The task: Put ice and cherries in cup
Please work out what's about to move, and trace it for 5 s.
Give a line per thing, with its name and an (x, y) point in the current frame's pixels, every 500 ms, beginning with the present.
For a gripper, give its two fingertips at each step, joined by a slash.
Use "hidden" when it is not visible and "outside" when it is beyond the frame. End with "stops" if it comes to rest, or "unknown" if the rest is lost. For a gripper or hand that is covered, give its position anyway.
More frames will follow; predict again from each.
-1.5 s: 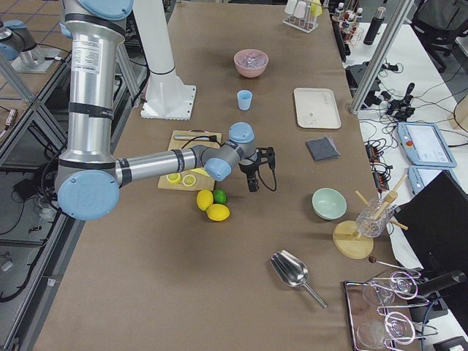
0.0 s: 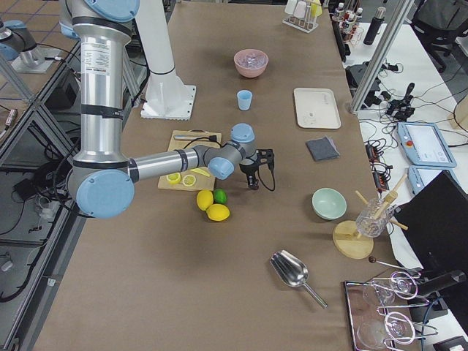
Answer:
dark red cherries: (255, 184) (257, 181) (259, 177) (258, 158) (256, 126) (254, 96) (246, 95) (240, 94) hidden hidden hidden
robot's left gripper: outside outside outside outside outside outside outside outside outside outside outside/(251, 0)
robot's right gripper: (253, 182)/(254, 188) (254, 183)/(254, 186) (257, 173)/(257, 173) (262, 136)/(262, 136) (256, 107)/(256, 107) (248, 92)/(248, 92) (241, 92)/(241, 93) (239, 87)/(239, 97) (246, 87)/(245, 100) (261, 95)/(261, 109) (276, 116)/(279, 132)

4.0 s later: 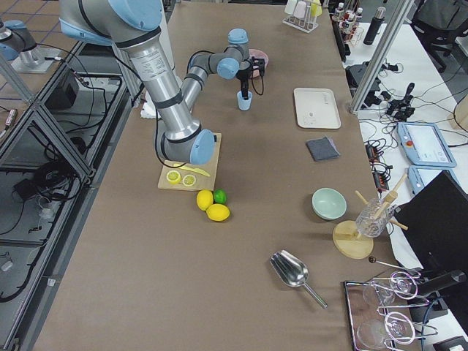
robot's left gripper: outside outside outside/(251, 0) stops
robot's right gripper: (245, 87)/(244, 100) (260, 94)/(260, 108) (275, 115)/(278, 130) (285, 147)/(294, 163) (254, 205)/(263, 226) (237, 224)/(242, 248) (238, 224)/(242, 248) (243, 230)/(244, 255) (255, 238)/(252, 264) (258, 234)/(253, 259) (259, 231)/(255, 256)

